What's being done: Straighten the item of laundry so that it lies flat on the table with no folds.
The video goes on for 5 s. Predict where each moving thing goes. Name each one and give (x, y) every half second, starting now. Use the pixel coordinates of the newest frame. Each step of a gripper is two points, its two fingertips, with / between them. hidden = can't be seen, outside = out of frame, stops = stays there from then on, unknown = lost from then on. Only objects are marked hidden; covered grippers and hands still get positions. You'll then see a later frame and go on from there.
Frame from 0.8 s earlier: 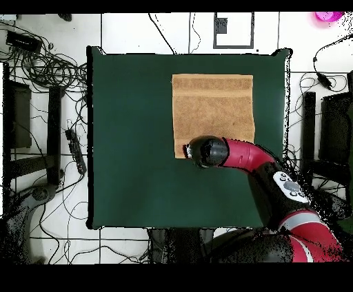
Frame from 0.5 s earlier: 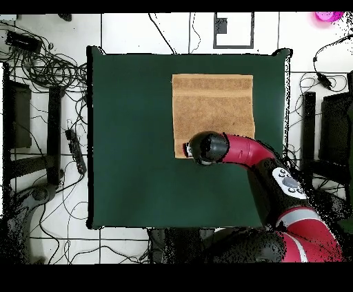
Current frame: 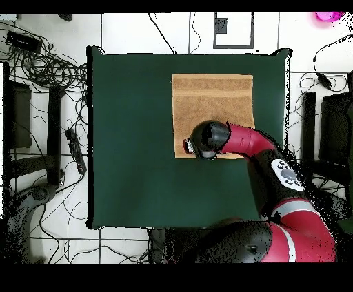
gripper: (194, 148)/(194, 148) (193, 147)/(193, 147) (191, 146)/(191, 146) (188, 146)/(188, 146) (185, 145)/(185, 145) (185, 143)/(185, 143) (196, 143)/(196, 143) (201, 142)/(201, 142) (200, 144)/(200, 144) stops

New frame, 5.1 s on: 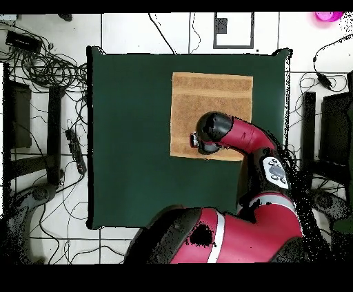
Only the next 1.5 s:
gripper: (202, 146)/(202, 146) (202, 146)/(202, 146) (202, 150)/(202, 150) (204, 154)/(204, 154)

